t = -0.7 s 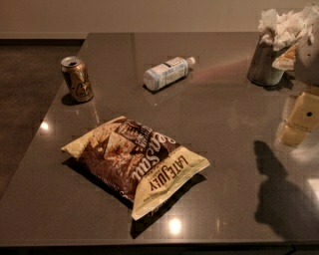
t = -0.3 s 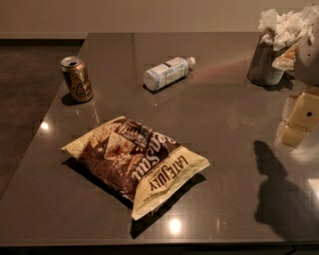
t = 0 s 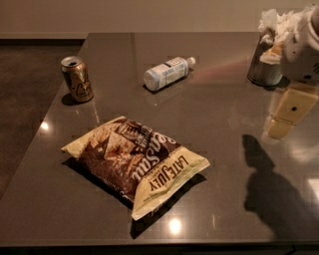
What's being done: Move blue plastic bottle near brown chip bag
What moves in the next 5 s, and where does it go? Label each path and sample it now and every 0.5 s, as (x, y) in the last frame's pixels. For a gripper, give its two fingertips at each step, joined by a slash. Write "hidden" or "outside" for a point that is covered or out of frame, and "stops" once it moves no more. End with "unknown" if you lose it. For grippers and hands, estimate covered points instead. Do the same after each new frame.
blue plastic bottle: (168, 73) (168, 73) (168, 73) (168, 73) (168, 73) (168, 73) (168, 73) (168, 73) (168, 73) (170, 74) (173, 83)
robot gripper: (261, 59)/(270, 141) (228, 53)/(240, 127) (203, 48)/(218, 114) (182, 44)/(201, 102) (165, 43)/(187, 95) (153, 44)/(177, 93) (145, 48)/(172, 93) (142, 55)/(170, 92) (149, 62)/(167, 88) (156, 67)/(168, 86) (158, 72)/(174, 93)

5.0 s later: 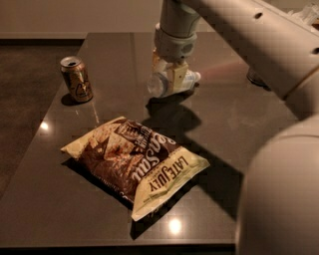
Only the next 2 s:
blue plastic bottle: (173, 83) (176, 99) (177, 109) (177, 113) (173, 115)
robot gripper: (158, 72)/(174, 93) (159, 89)/(177, 109) (158, 100)/(179, 121) (153, 103)/(182, 129) (143, 96)/(186, 133)

